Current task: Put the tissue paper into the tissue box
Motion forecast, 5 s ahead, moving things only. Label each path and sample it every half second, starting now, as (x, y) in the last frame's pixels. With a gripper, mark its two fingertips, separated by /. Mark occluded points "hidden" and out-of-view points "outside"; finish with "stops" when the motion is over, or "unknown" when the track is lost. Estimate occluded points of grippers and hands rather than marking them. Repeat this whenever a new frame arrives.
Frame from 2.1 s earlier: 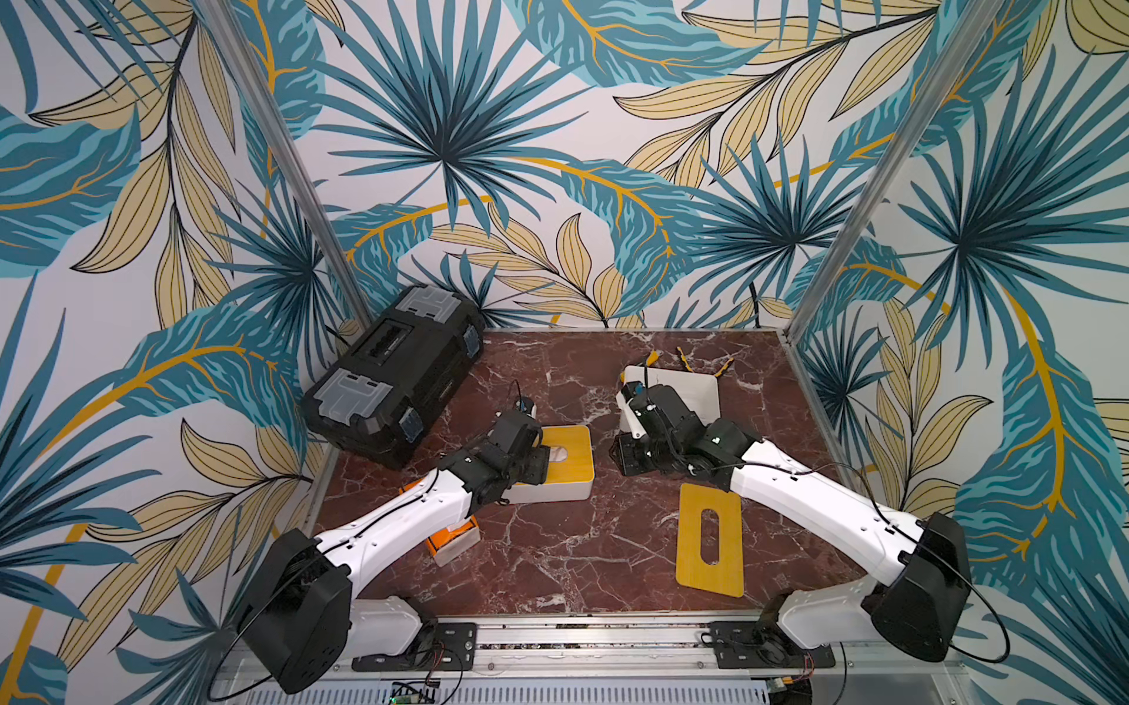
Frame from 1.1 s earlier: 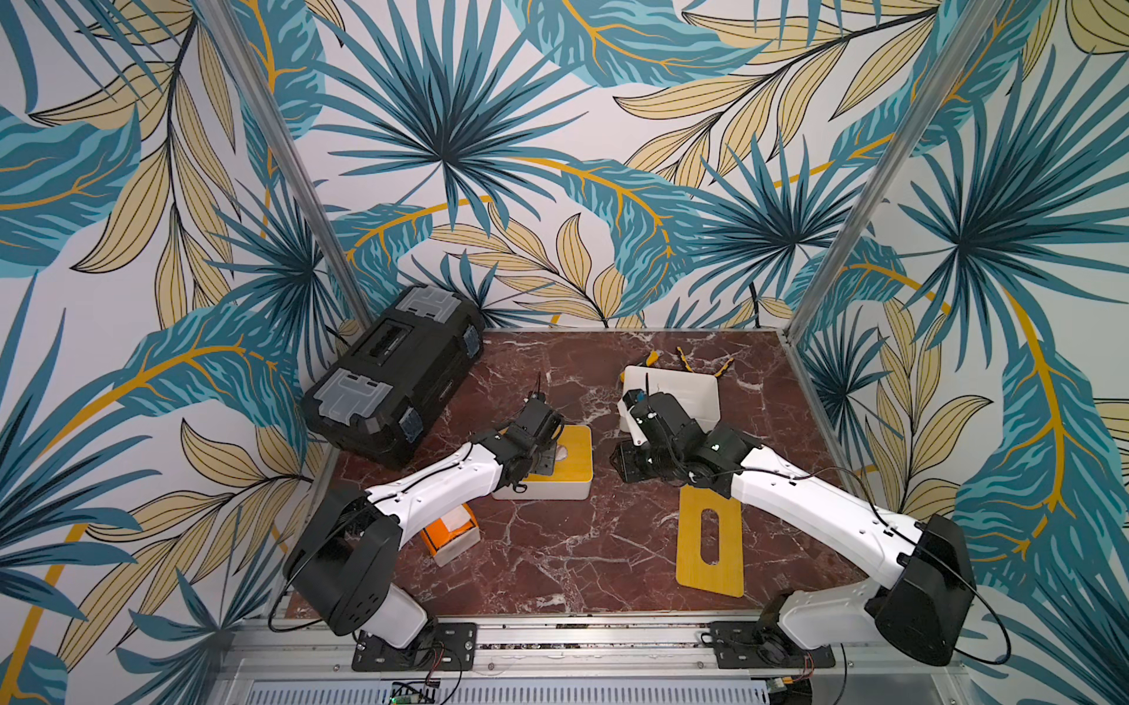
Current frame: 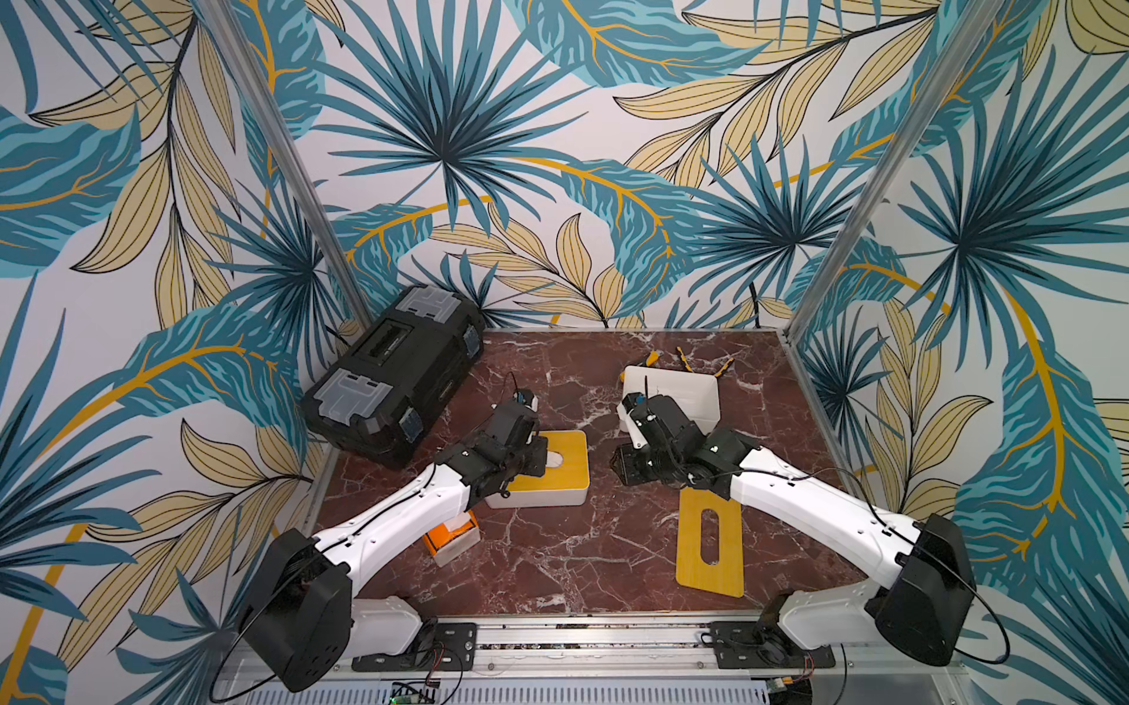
white tissue box with yellow top: (538, 469) (538, 471) (534, 472) (534, 472) (531, 476) (525, 485) (525, 497) (527, 511) (527, 518) (526, 516) (521, 509)
white tissue sheet: (550, 460) (549, 460) (540, 460) (525, 463) (521, 468) (517, 478) (514, 484) (510, 490) (507, 491) (504, 493) (502, 499)
robot's left gripper: (536, 446)/(537, 446) (533, 446)/(542, 448) (483, 437)/(527, 438) (453, 439)/(500, 435) (452, 442)/(499, 438) (448, 445)/(495, 439) (464, 465)/(504, 452) (482, 465)/(517, 450) (482, 464)/(518, 448) (478, 459)/(515, 444) (468, 453)/(506, 439)
robot's right gripper: (610, 464)/(624, 461) (595, 467)/(615, 460) (542, 451)/(561, 434) (522, 464)/(534, 450) (529, 458)/(530, 458) (525, 465)/(526, 464) (528, 476)/(528, 475) (519, 486)/(520, 485) (507, 491)/(508, 490) (501, 493)/(512, 473) (525, 519)/(548, 485)

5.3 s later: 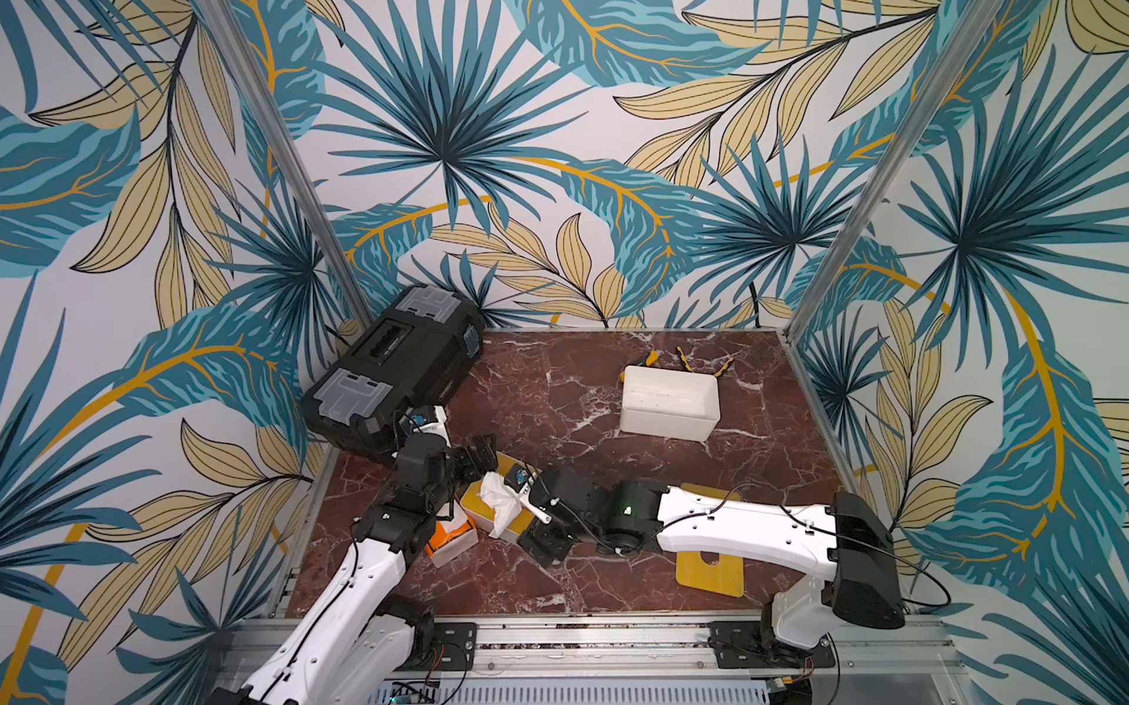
white tissue box with yellow top: (519, 506) (523, 492) (530, 432) (534, 391) stops
white tissue sheet: (501, 502) (511, 470) (522, 411) (530, 372) stops
open white box: (670, 402) (670, 402) (670, 402) (670, 402) (669, 403) (668, 404) (667, 404) (657, 416) (602, 444) (584, 457) (582, 460)
robot's left gripper: (451, 450)/(493, 437) (414, 452)/(460, 435) (410, 454)/(456, 437) (419, 455)/(464, 439) (436, 459)/(481, 447) (435, 463)/(480, 450) (435, 463)/(480, 450) (432, 465)/(477, 451) (414, 480)/(460, 458) (393, 502)/(438, 471) (402, 517)/(448, 489)
robot's right gripper: (520, 540)/(547, 499) (521, 526)/(550, 484) (549, 455)/(574, 421) (533, 411)/(563, 382) (595, 379)/(640, 360) (624, 401)/(656, 395) (620, 404)/(635, 403) (614, 431)/(615, 431) (553, 470)/(554, 471) (512, 457)/(535, 464) (538, 431)/(564, 435)

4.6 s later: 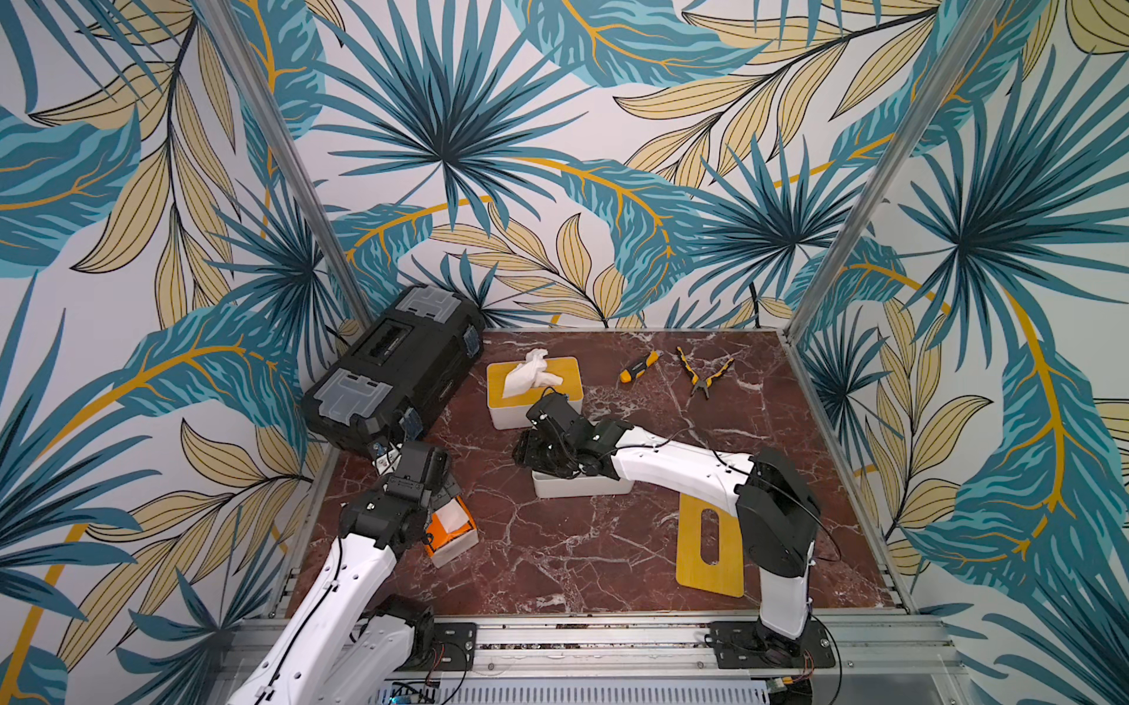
orange tissue pack: (441, 523) (441, 523) (448, 522) (457, 517) (478, 471) (561, 443) (597, 428) (597, 434) (583, 450) (574, 460) (573, 464)
robot's left gripper: (393, 508)/(439, 478) (405, 519)/(450, 492) (421, 518)/(466, 497) (436, 513)/(471, 496) (457, 474)/(484, 465) (555, 407)/(578, 429) (604, 405)/(612, 438) (604, 418)/(609, 452) (589, 432)/(591, 467) (579, 438)/(580, 479) (591, 419)/(604, 466)
robot's right gripper: (513, 453)/(537, 460) (554, 434)/(580, 438) (560, 438)/(587, 440) (562, 440)/(589, 441) (595, 443)/(624, 440) (645, 454)/(674, 451) (688, 455)/(717, 456) (699, 462)/(732, 463) (664, 472)/(699, 468) (659, 473)/(696, 468) (660, 472)/(707, 474)

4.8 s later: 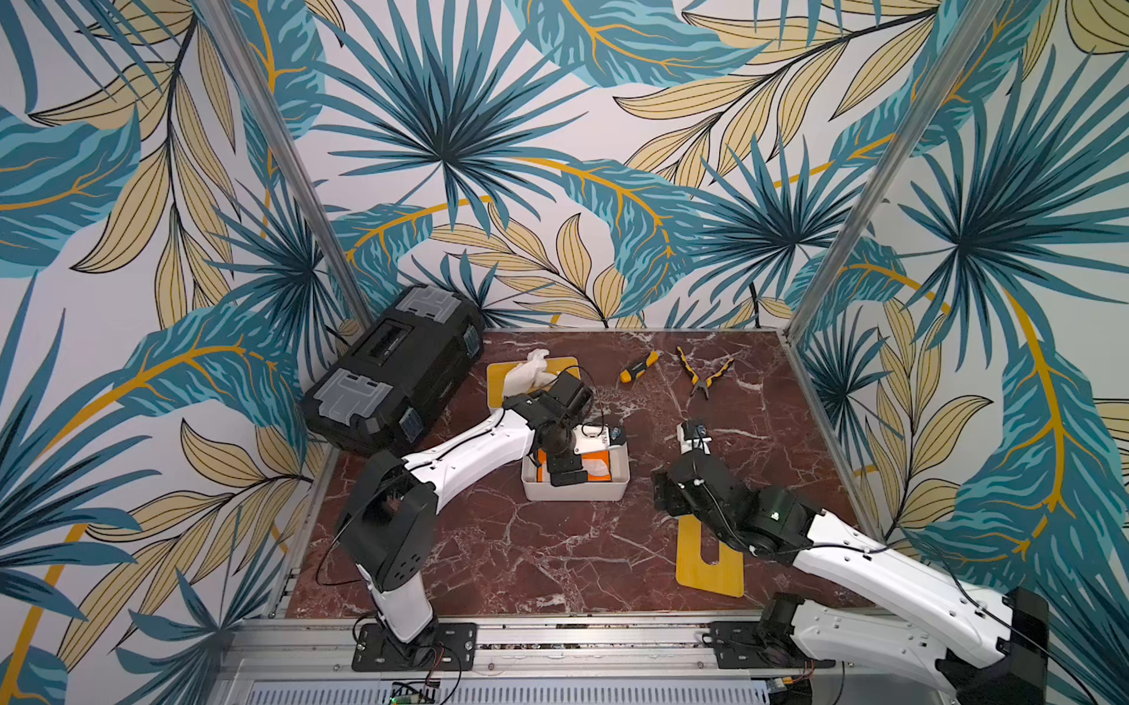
yellow slotted lid: (709, 538) (709, 538) (709, 538) (709, 538) (707, 537) (698, 530) (684, 519) (680, 511) stops
robot's left gripper: (579, 434)/(583, 479) (596, 421)/(627, 463) (544, 416)/(590, 437) (540, 420)/(585, 438) (537, 420)/(583, 439) (532, 421)/(577, 439) (522, 418)/(570, 435) stops
robot's right gripper: (654, 473)/(698, 468) (669, 492)/(715, 503) (678, 505)/(723, 518) (676, 515)/(712, 524) (672, 516)/(701, 525) (671, 514)/(692, 521) (652, 492)/(672, 498) (652, 490)/(673, 497) (654, 490)/(672, 496) (664, 487)/(676, 490) (682, 496)/(708, 506)

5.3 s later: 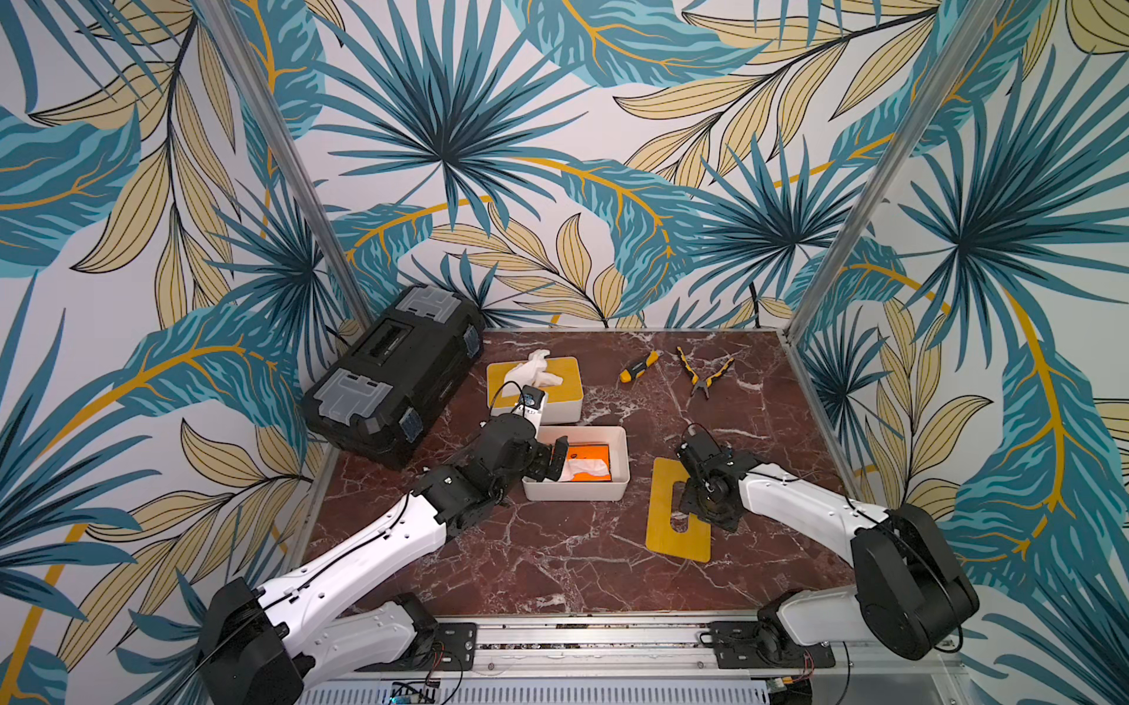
yellow slotted lid: (679, 508) (679, 508) (667, 485) (668, 462) (668, 464) (666, 464) (665, 463) (665, 462) (664, 461) (666, 459) (671, 449)
robot's right gripper: (690, 507)/(719, 518) (685, 507)/(713, 517) (668, 486)/(688, 494) (674, 464)/(694, 474) (678, 469)/(696, 479) (683, 471)/(693, 476) (670, 467)/(696, 479) (666, 474)/(689, 483) (669, 474)/(687, 482) (671, 469)/(689, 478) (678, 461)/(697, 470)

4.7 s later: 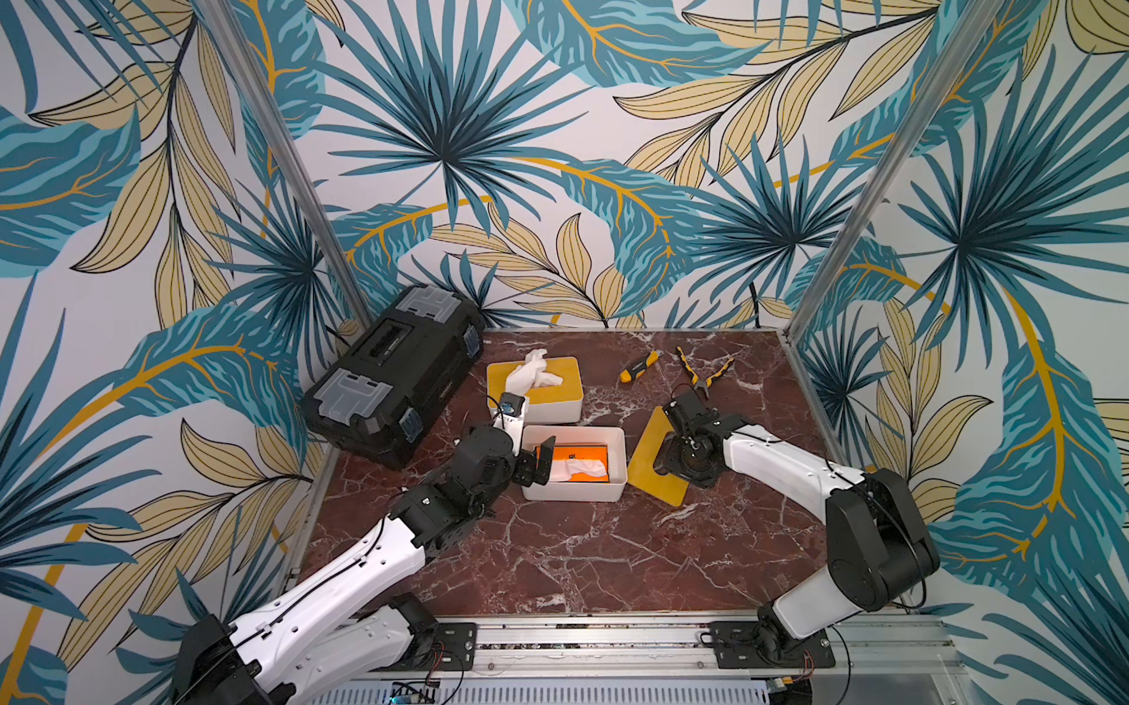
yellow slotted lid: (667, 456) (674, 445) (677, 452) (680, 456) (652, 435) (609, 410) (587, 404) (567, 400) (573, 425) (574, 435) (576, 441)
robot's left gripper: (505, 424)/(553, 439) (572, 401)/(613, 417) (647, 394)/(678, 403) (669, 422)/(683, 423) (657, 421)/(659, 420) (578, 393)/(579, 392) (545, 388)/(545, 387) (528, 398)/(533, 390) (486, 399)/(528, 398) (481, 418)/(527, 422) (487, 427)/(531, 431)
robot's right gripper: (673, 467)/(691, 475) (684, 458)/(703, 466) (689, 469)/(708, 478) (685, 469)/(704, 478) (684, 458)/(699, 466) (630, 446)/(646, 460) (602, 423)/(606, 431) (601, 416)/(601, 417) (615, 420)/(615, 421) (604, 440)/(605, 441) (610, 436)/(611, 437)

